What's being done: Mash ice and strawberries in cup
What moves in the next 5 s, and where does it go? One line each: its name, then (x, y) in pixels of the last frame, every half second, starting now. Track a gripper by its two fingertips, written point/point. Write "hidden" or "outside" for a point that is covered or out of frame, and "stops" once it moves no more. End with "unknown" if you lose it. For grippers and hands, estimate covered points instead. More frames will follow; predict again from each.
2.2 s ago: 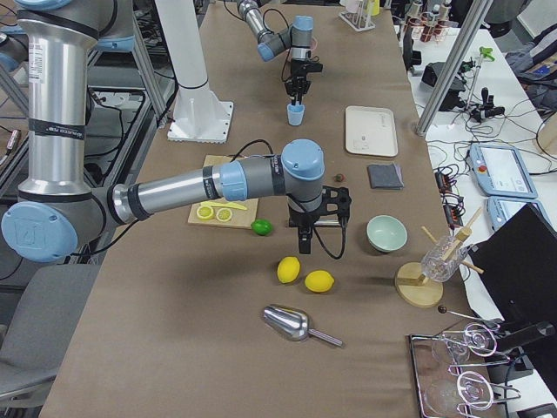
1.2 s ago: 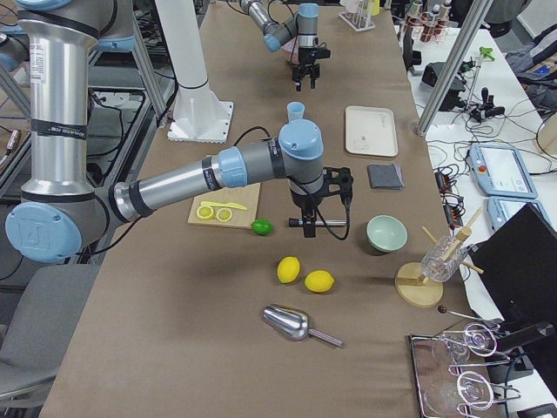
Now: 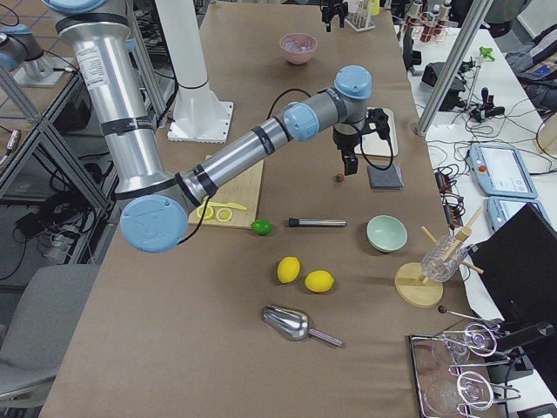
small red strawberry: (339, 178) (339, 178) (339, 178) (339, 178) (339, 178) (339, 178) (339, 178) (344, 163) (351, 148) (349, 130) (336, 110)
robot's left gripper: (342, 24)/(330, 28) (345, 10)/(333, 14) outside/(334, 1) outside outside stops
robot's right gripper: (338, 144)/(346, 165) (333, 142)/(341, 160) (332, 154)/(342, 171) (338, 157)/(349, 172) (336, 165)/(347, 178) (336, 171)/(347, 184) (336, 172)/(346, 183) (339, 173)/(343, 178) (350, 153)/(355, 158) (348, 126)/(353, 131) (333, 105)/(338, 110)

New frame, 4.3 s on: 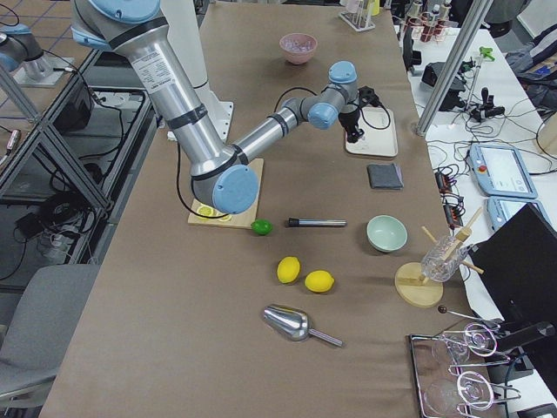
small red strawberry: (354, 139) (341, 119) (328, 98) (319, 96) (311, 98) (305, 99) hidden hidden hidden hidden hidden
robot's right gripper: (351, 137)/(355, 142) (340, 113)/(345, 119) (325, 95)/(329, 100) (314, 90)/(318, 95) (308, 95)/(312, 100) (300, 100)/(304, 104) (295, 101)/(301, 107) (295, 96)/(307, 108) (314, 99)/(326, 113) (335, 125)/(344, 142) (339, 153)/(344, 172)

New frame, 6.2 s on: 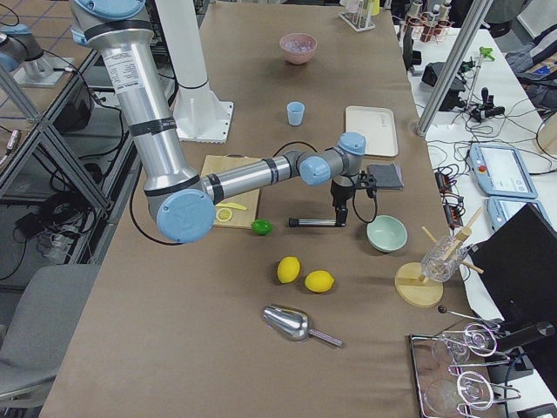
steel muddler with black tip: (317, 223) (317, 223) (317, 223) (317, 223) (317, 223) (317, 222) (317, 221) (326, 206) (340, 185) (347, 158) (346, 125)
robot's right gripper: (335, 207)/(338, 226) (333, 210)/(335, 229) (333, 209)/(334, 229) (334, 212)/(336, 230) (333, 217)/(334, 230) (333, 219)/(334, 229) (332, 220)/(333, 226) (342, 209)/(343, 215) (359, 189)/(360, 194) (368, 150)/(370, 156) (366, 114)/(369, 119)

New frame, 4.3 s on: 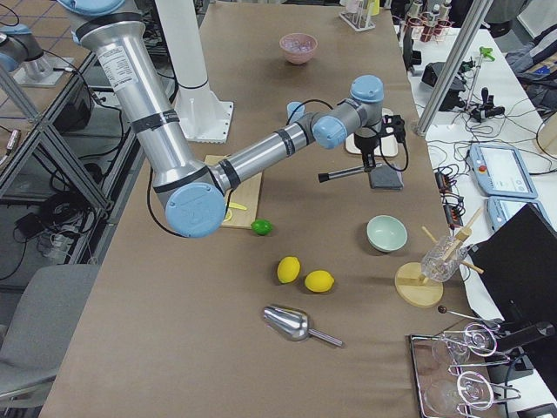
steel muddler with black tip: (347, 172) (346, 139) (345, 106) (340, 86) (331, 79) (322, 72) (318, 76) (314, 80) (310, 84) (307, 86) (305, 88)
robot's left gripper: outside outside outside outside/(321, 2) stops
robot's right gripper: (366, 166)/(368, 173) (369, 130)/(371, 137) (361, 90)/(364, 96) (352, 67)/(355, 72) (338, 57)/(341, 62) (328, 61)/(331, 67) (326, 67)/(328, 72) (320, 69)/(322, 73) (314, 71)/(316, 76) (311, 73)/(313, 78) (309, 76)/(311, 80)

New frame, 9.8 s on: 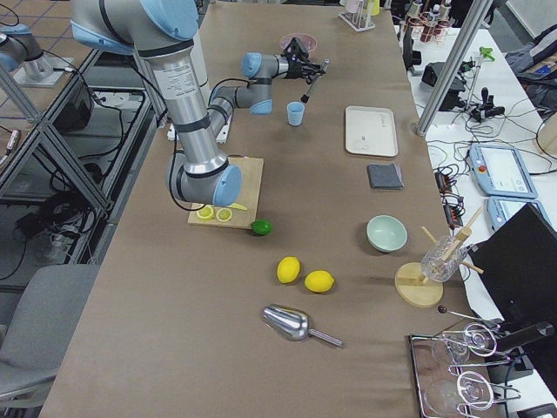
steel muddler with black tip: (315, 81) (327, 109) (340, 137) hidden hidden hidden (312, 221) stops
robot's left gripper: outside/(322, 5) outside/(323, 5) outside/(327, 3) outside/(328, 2) outside outside outside outside outside outside outside
robot's right gripper: (320, 69)/(323, 74) (343, 90)/(346, 95) (356, 124)/(358, 130) (357, 165)/(357, 172) (347, 199)/(347, 206) (333, 210)/(333, 216) (328, 217)/(329, 224) (334, 210)/(335, 230) (350, 211)/(351, 236) (360, 206)/(363, 234) (343, 212)/(347, 242)

